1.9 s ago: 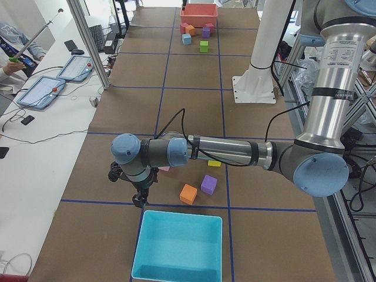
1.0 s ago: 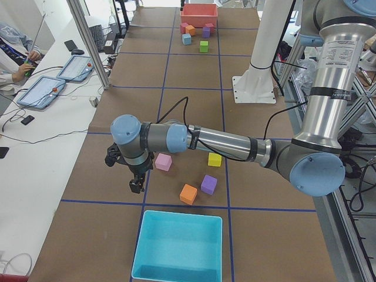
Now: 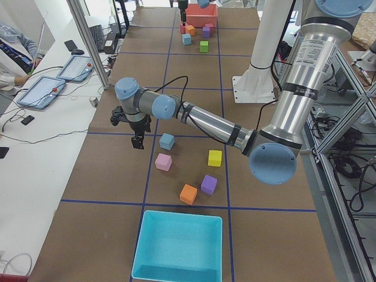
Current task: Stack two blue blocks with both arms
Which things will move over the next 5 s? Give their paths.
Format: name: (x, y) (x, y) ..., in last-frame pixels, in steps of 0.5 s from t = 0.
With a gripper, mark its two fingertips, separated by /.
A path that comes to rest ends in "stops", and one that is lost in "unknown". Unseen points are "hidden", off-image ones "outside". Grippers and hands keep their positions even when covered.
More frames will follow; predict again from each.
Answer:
light blue block: (186, 39) (186, 39) (186, 39) (186, 39) (186, 39) (186, 39) (186, 39) (186, 40) (185, 41) (184, 42) (183, 48)
robot's left gripper: (142, 149)/(148, 133) (150, 144)/(155, 129) (155, 143)/(159, 129) (158, 141)/(162, 128) (158, 141)/(162, 128) (159, 142)/(163, 129) (159, 143)/(163, 130) (159, 143)/(163, 130) (160, 144)/(164, 131) (164, 144)/(168, 131) (165, 145)/(169, 133)
robot's right gripper: (183, 24)/(182, 19) (184, 30)/(182, 24) (183, 33)/(181, 27) (183, 34)/(181, 28) (184, 35)/(182, 30) (185, 37)/(183, 31) (185, 39)/(183, 33) (185, 40)/(183, 36) (184, 40)/(183, 37) (182, 42)/(180, 38) (179, 50)/(179, 46)

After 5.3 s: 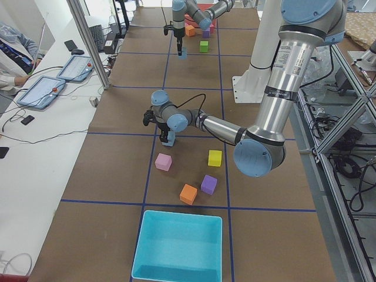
light blue block: (169, 139) (168, 131) (167, 122) (166, 112) (167, 104) (168, 97) (171, 89) (176, 83) (181, 78) stops
light blue block: (182, 53) (185, 64) (186, 75) (184, 82) (184, 83) stops
robot's left gripper: (166, 142)/(169, 134) (166, 137)/(169, 129) (165, 123)/(166, 115) (164, 115)/(165, 107) (163, 108)/(164, 101) (166, 98)/(166, 90) (170, 87)/(171, 80) (175, 81)/(175, 74) (180, 80)/(180, 74) (182, 79)/(182, 73) (183, 80)/(183, 73)
robot's right gripper: (179, 54)/(179, 50) (183, 66)/(184, 62) (182, 76)/(183, 71) (181, 84)/(182, 79) (181, 86)/(182, 80) (174, 79)/(175, 72) (167, 69)/(169, 62) (164, 65)/(165, 58) stops

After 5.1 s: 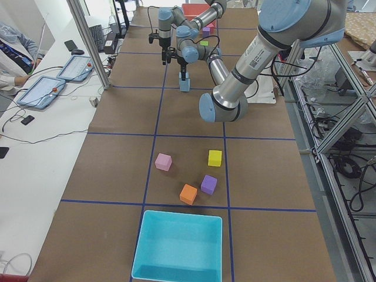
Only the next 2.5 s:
robot's left gripper: (183, 80)/(183, 72) (180, 78)/(180, 68) (165, 86)/(168, 75) (144, 108)/(151, 96) (135, 140)/(144, 126) (144, 169)/(151, 152)
robot's right gripper: (164, 64)/(165, 57) (162, 59)/(163, 53) (164, 41)/(164, 35) (171, 26)/(171, 21) (177, 13)/(177, 8) (183, 8)/(184, 3)

